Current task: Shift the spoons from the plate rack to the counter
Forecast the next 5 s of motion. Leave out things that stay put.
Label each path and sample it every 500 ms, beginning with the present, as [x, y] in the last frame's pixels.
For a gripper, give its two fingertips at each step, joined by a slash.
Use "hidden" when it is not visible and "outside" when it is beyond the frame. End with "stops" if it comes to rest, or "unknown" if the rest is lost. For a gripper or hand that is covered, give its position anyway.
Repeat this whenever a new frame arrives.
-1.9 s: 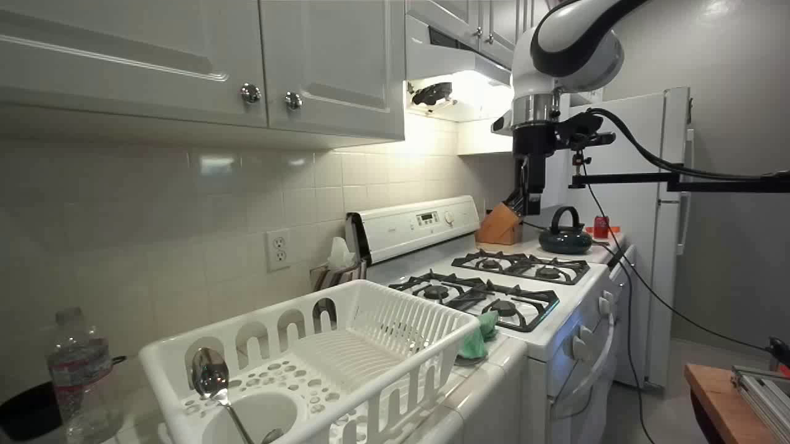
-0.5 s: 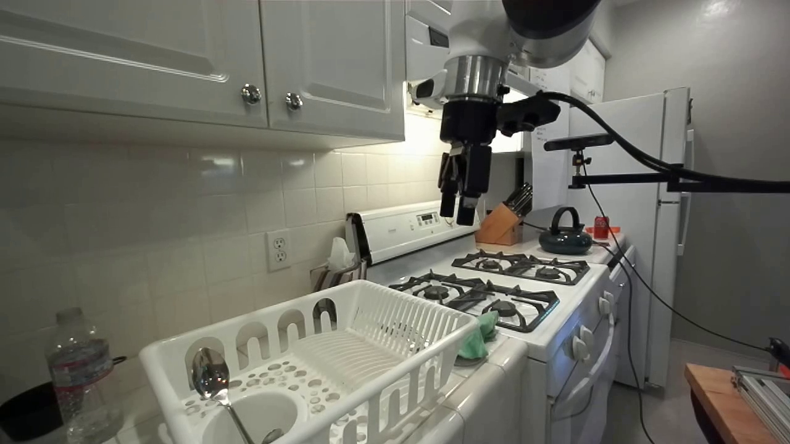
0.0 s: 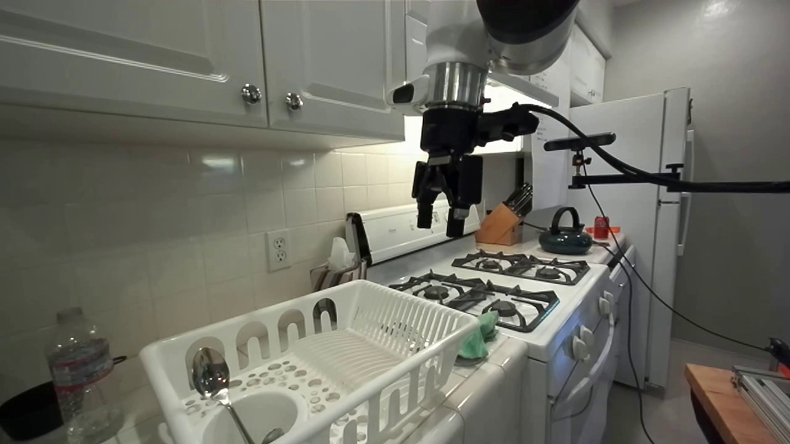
gripper: [425, 228]/[453, 237] [422, 234]/[458, 243] [398, 254]/[449, 267] [359, 280]/[420, 303] [326, 320]/[393, 351] [301, 355]/[371, 387] [276, 370]/[343, 402] [263, 381]/[330, 413] [254, 394]/[320, 427] [245, 405]/[308, 438] [239, 408]/[293, 438]

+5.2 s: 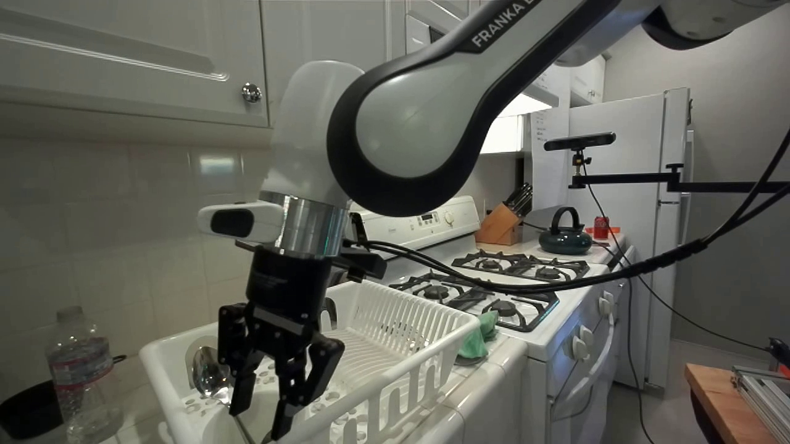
small metal spoon: [268, 438] [263, 438] [258, 439] [253, 439] [250, 437] [248, 435] [245, 424] [246, 360] [274, 323] [325, 281] [369, 260]
gripper: [240, 410]/[281, 433] [243, 416]/[277, 435] [244, 420]/[288, 443] [253, 427]/[267, 434] [252, 426]/[271, 436] [258, 425]/[259, 426] [253, 401]/[254, 401] [264, 323]/[265, 324] [293, 281]/[294, 281] [337, 244]/[337, 244] [382, 228]/[382, 229]

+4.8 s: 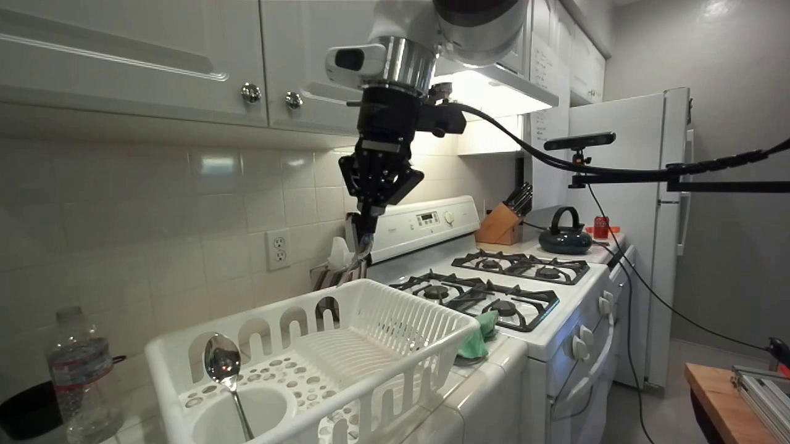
small metal spoon: [353, 263] [392, 255] [423, 255] [445, 261] [460, 269] [464, 282] [469, 295] [467, 309] [462, 320] [457, 328] [455, 336]
gripper: [366, 233]/[366, 233] [404, 229]/[405, 229] [431, 234]/[432, 234] [452, 243]/[452, 243] [470, 247]/[470, 247] [469, 257]/[470, 257] [472, 278]/[473, 278] [472, 295]/[473, 295] [468, 306]/[469, 306] [464, 308]/[465, 309] [454, 302]/[472, 309]

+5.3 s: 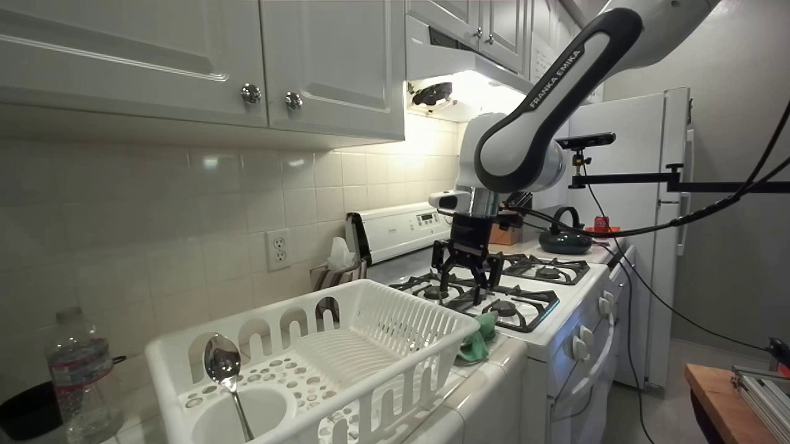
large shiny metal spoon: [231, 385] [231, 385] [231, 385] [231, 385] [231, 385] [231, 385] [231, 385] [231, 385] [230, 383] [226, 368] [251, 329]
gripper: [445, 292]/[476, 304] [423, 263]/[464, 276] [384, 247]/[429, 258] [384, 253]/[423, 264] [313, 262]/[340, 279] [244, 289]/[265, 317] [222, 311]/[238, 346] [208, 336]/[215, 358] [210, 353]/[211, 356] [201, 334]/[202, 336] [219, 272]/[220, 273]

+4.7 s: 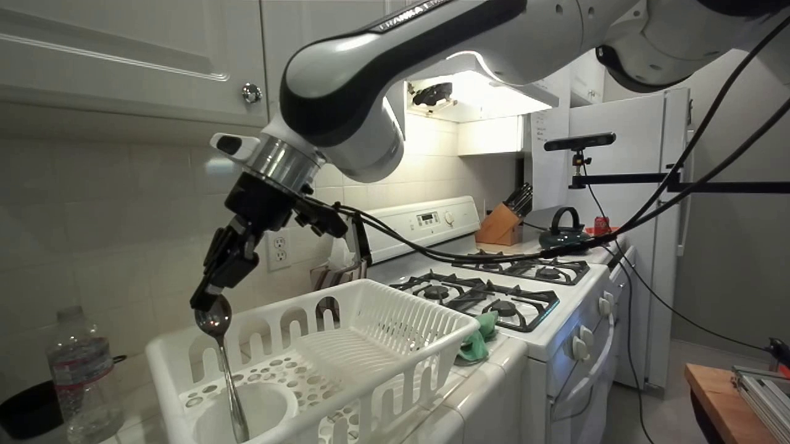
large shiny metal spoon: [223, 358] [275, 304] [338, 282] [398, 275] [440, 265] [452, 271] [464, 277] [473, 284] [468, 294] [463, 304] [461, 310]
gripper: [200, 309]/[201, 312] [251, 249]/[252, 250] [311, 240]/[312, 240] [375, 240]/[376, 240] [416, 233]/[418, 233] [449, 235]/[450, 235] [451, 244]/[452, 245] [452, 260]/[453, 260] [448, 263]/[448, 264] [444, 277]/[444, 278] [444, 281]/[444, 282]

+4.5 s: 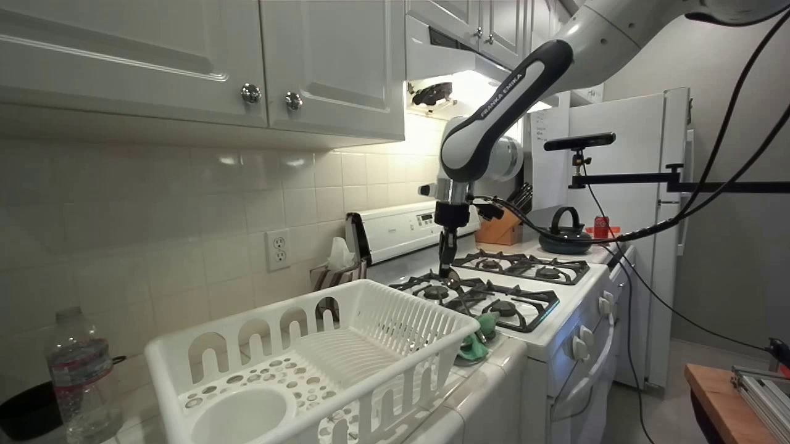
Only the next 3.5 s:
large shiny metal spoon: [463, 303] [462, 310] [460, 316] [459, 322] [459, 327] stops
gripper: [444, 276]/[444, 277] [444, 281]/[444, 282] [442, 284]/[441, 285] [431, 295]/[428, 300] [425, 283]/[415, 291] [421, 254]/[405, 258] [433, 235]/[414, 236] unknown

